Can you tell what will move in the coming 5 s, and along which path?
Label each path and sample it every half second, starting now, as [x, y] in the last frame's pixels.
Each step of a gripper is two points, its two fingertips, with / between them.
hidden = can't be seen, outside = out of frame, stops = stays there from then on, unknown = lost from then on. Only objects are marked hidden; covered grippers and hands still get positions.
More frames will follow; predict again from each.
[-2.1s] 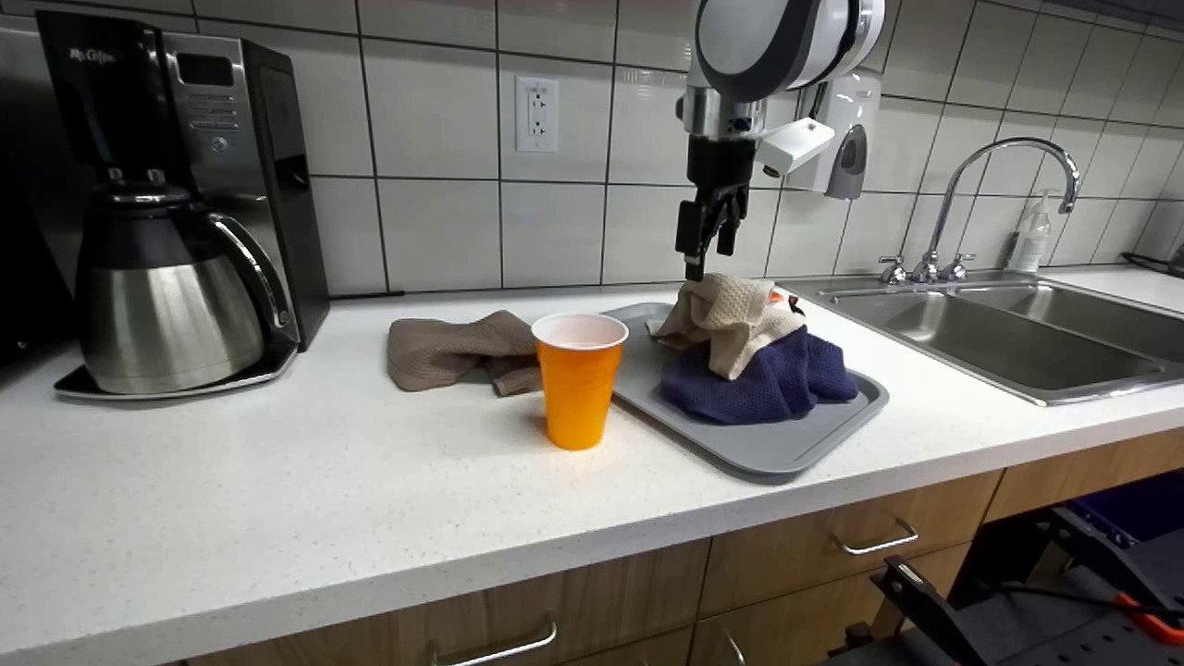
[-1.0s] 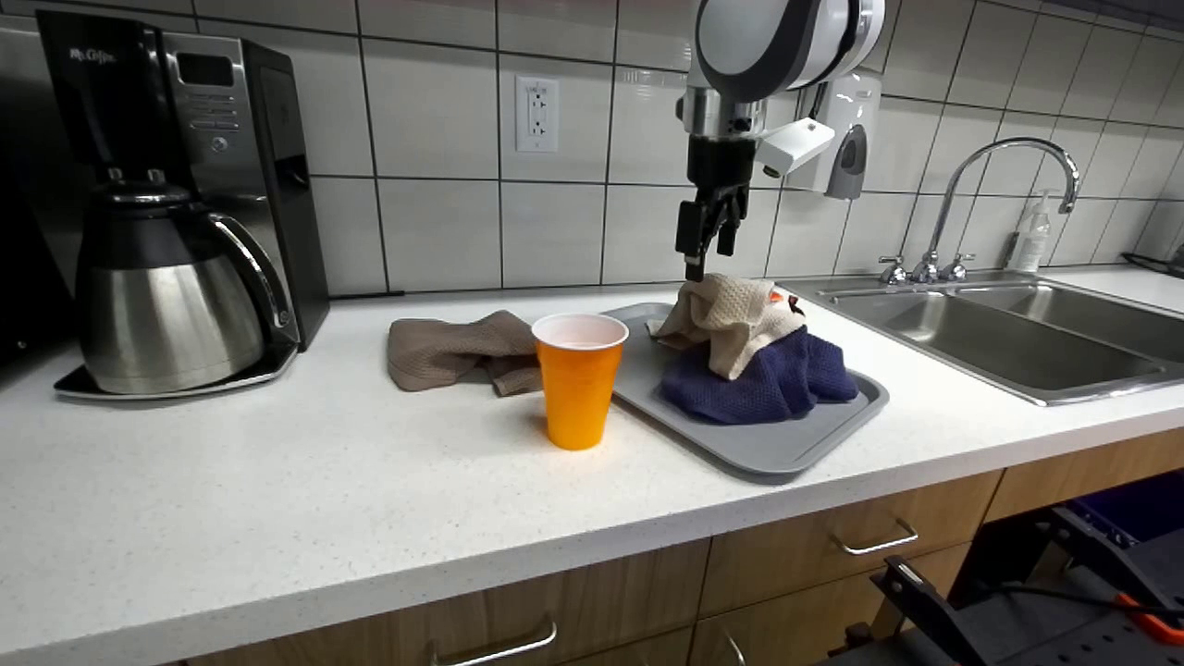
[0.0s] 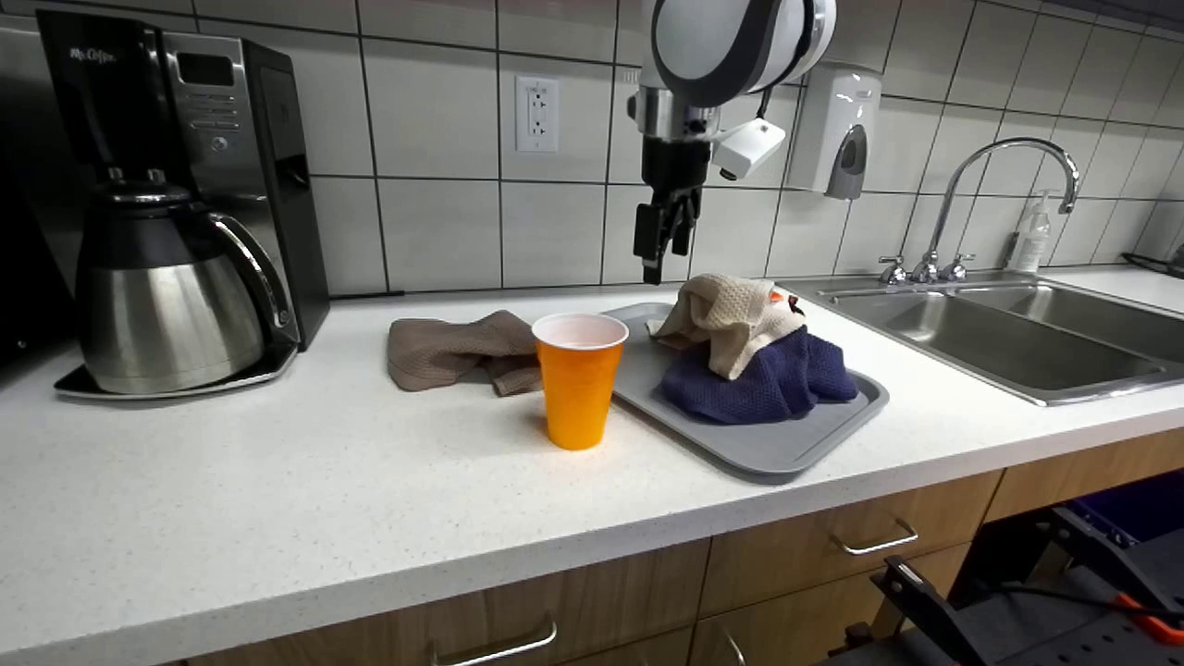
gripper: [677, 254]/[655, 282] [646, 253]/[624, 280] [620, 259]/[598, 286] [592, 266]/[571, 293] [556, 274]/[536, 302] [534, 287]/[514, 315] [516, 312]/[498, 341] [510, 332]/[494, 361] [503, 336]/[490, 359] [498, 348]/[495, 354] [496, 350]/[495, 353]

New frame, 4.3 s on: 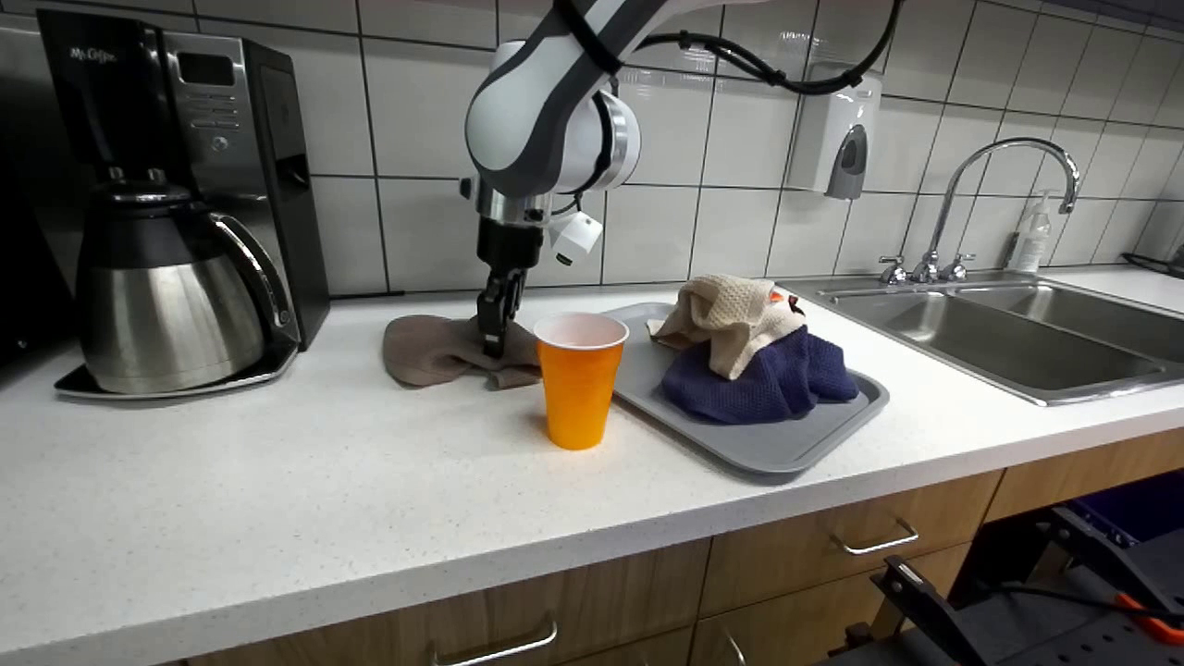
brown towel: [464, 350] [463, 339] [462, 328] [462, 316] [485, 290] [523, 271] [572, 252] [612, 255] [645, 280] [660, 300] [660, 320]
gripper: [499, 343]/[493, 355] [497, 350]/[496, 353] [491, 340]/[489, 343] [485, 299]/[484, 303] [503, 271]/[501, 274] [536, 253]/[534, 257] [585, 233]/[583, 237] [624, 234]/[622, 238] [657, 256]/[654, 260] [673, 276]/[671, 280] [674, 305]/[671, 308]

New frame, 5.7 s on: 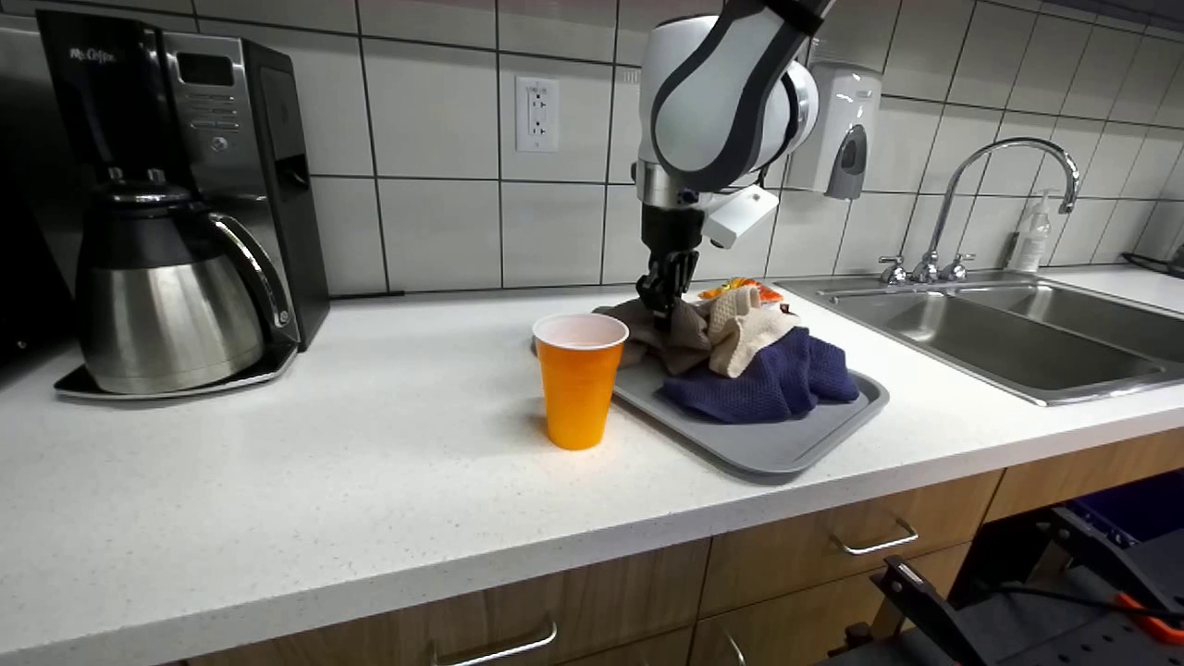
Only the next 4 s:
gripper: [666, 326]/[663, 329] [676, 312]/[659, 332] [698, 275]/[673, 305] [729, 268]/[705, 299] [784, 266]/[759, 298] [830, 278]/[811, 312] [838, 276]/[819, 306] [828, 274]/[808, 298] [829, 275]/[809, 298]

